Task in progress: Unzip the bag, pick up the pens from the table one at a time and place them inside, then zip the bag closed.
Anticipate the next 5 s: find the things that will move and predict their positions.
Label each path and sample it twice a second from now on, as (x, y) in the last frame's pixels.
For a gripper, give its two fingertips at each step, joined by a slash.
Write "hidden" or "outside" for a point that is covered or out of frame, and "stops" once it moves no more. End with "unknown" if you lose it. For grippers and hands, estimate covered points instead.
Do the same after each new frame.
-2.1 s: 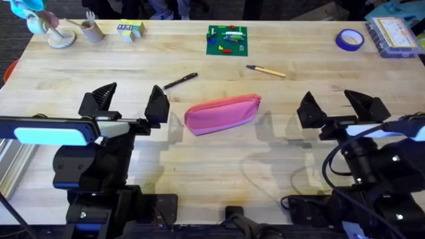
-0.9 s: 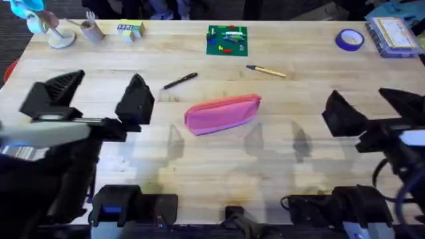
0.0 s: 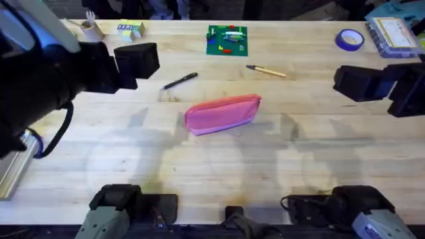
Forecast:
robot's left gripper: (99, 45)/(146, 47) (133, 62)/(172, 81) (147, 64)/(177, 99) (149, 67)/(177, 103) (157, 82)/(179, 121) (173, 87)/(186, 122) (184, 90)/(192, 119) (191, 96)/(198, 120) (196, 105)/(198, 116) (197, 111)/(197, 111) (197, 111)/(197, 111)
robot's right gripper: (340, 69)/(386, 67) (339, 69)/(385, 67) (339, 69)/(385, 67) (339, 69)/(385, 67) (339, 71)/(384, 69) (338, 72)/(384, 69) (338, 72)/(384, 69) (338, 72)/(384, 69) (338, 72)/(384, 69) (338, 72)/(382, 73) (301, 85)/(332, 80)

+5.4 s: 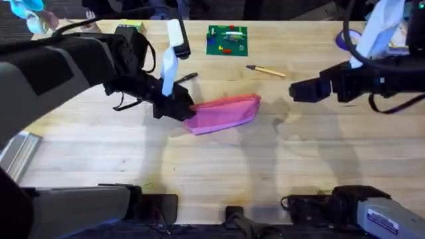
robot's right gripper: (290, 88)/(317, 77) (291, 75)/(319, 59) (284, 94)/(303, 67) (282, 99)/(295, 66) (279, 105)/(290, 75) (273, 110)/(281, 84) (265, 109)/(271, 83) (256, 113)/(259, 89) (256, 108)/(258, 92) (256, 100)/(256, 100) (258, 97)/(258, 97)

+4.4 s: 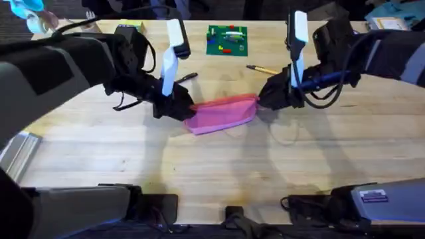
robot's left gripper: (197, 110)/(197, 110) (197, 110)/(197, 110) (197, 110)/(197, 110) (197, 110)/(197, 110) (197, 111)/(197, 111) (197, 111)/(197, 112) (197, 111)/(197, 111) (197, 111)/(197, 111) (197, 111)/(197, 111) (194, 100)/(200, 125) (191, 101)/(197, 127)
robot's right gripper: (256, 101)/(256, 99) (257, 99)/(257, 99) (258, 95)/(258, 95) (246, 100)/(246, 100) (227, 102)/(227, 102) (202, 104)/(202, 104) (195, 104)/(195, 104) (204, 115)/(202, 82) (234, 111)/(237, 70) (239, 111)/(243, 70) (240, 111)/(245, 69)

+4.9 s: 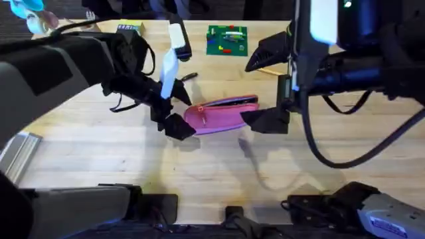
robot's left gripper: (192, 104)/(198, 128) (187, 92)/(194, 126) stops
robot's right gripper: (240, 112)/(244, 71) (239, 110)/(243, 69) (235, 106)/(236, 65) (238, 85)/(238, 85) (232, 99)/(232, 99) (225, 104)/(225, 104) (225, 121)/(223, 93) (225, 121)/(224, 93) (225, 105)/(233, 72) (255, 62)/(279, 41) (267, 54)/(291, 37)

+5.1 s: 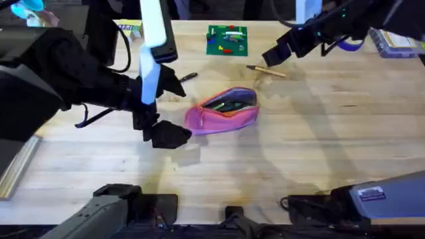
tan pen with black tip: (266, 70) (266, 70) (266, 70) (267, 70) (267, 69) (269, 72) (289, 55) (276, 92) (256, 99) (237, 105) (232, 106)
robot's right gripper: (267, 56)/(290, 39) (262, 61)/(283, 45) (258, 72)/(276, 58) (259, 79)/(277, 67) (265, 75)/(271, 71) (270, 74)/(270, 74) (293, 58)/(293, 58) (275, 94)/(275, 94) (257, 98)/(257, 98) (232, 104)/(232, 104) (230, 123)/(217, 95)

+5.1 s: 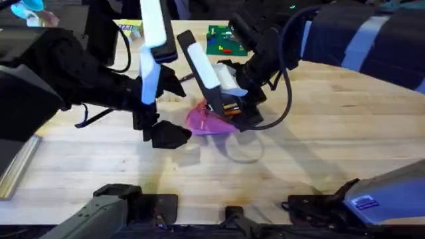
robot's left gripper: (186, 95)/(193, 129) (186, 94)/(193, 128) (179, 76)/(190, 109) (162, 58)/(181, 88) (167, 62)/(185, 84) (170, 73)/(187, 92) (172, 68)/(188, 87) (174, 69)/(191, 86) (174, 73)/(192, 86) (185, 80)/(187, 82) (187, 80)/(187, 80)
robot's right gripper: (230, 123)/(217, 95) (232, 125)/(222, 94) (231, 116)/(235, 79) (234, 120)/(238, 84) (234, 121)/(239, 85) stops

